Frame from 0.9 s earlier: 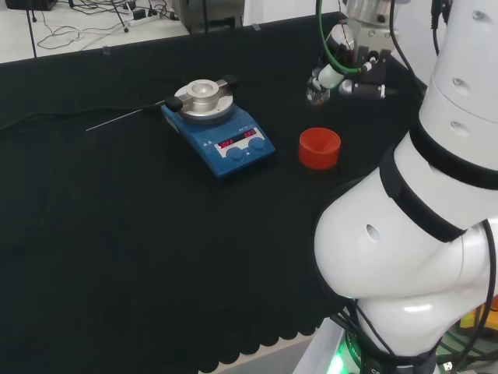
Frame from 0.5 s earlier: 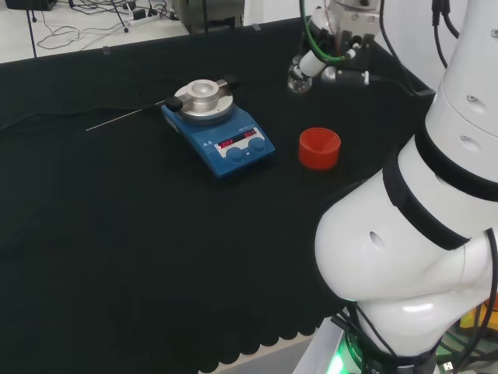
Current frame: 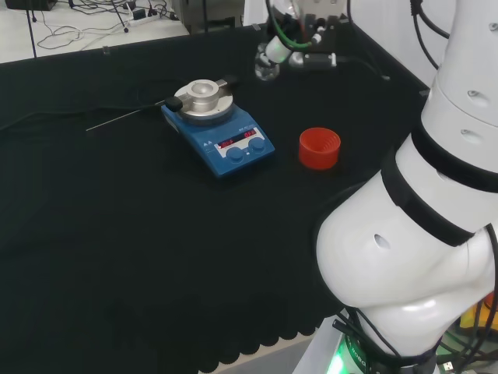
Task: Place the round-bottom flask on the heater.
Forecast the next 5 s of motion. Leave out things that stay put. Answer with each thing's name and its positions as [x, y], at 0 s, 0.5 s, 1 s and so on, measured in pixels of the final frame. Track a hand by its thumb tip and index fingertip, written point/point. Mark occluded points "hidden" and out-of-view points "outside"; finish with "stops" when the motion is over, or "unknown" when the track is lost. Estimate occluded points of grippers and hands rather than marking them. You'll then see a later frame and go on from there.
round-bottom glass flask: [266, 64] [234, 62] [224, 65] [214, 68] [204, 70] [203, 78] [203, 82] stops
robot hand: [261, 59]/[265, 49] [231, 57]/[232, 47] [221, 59]/[221, 50] [210, 62]/[211, 52] [200, 65]/[200, 55] [199, 71]/[198, 62] [199, 75]/[199, 66] [199, 77]/[197, 66] [199, 74]/[197, 62] [199, 68]/[198, 55] [198, 62]/[199, 49]

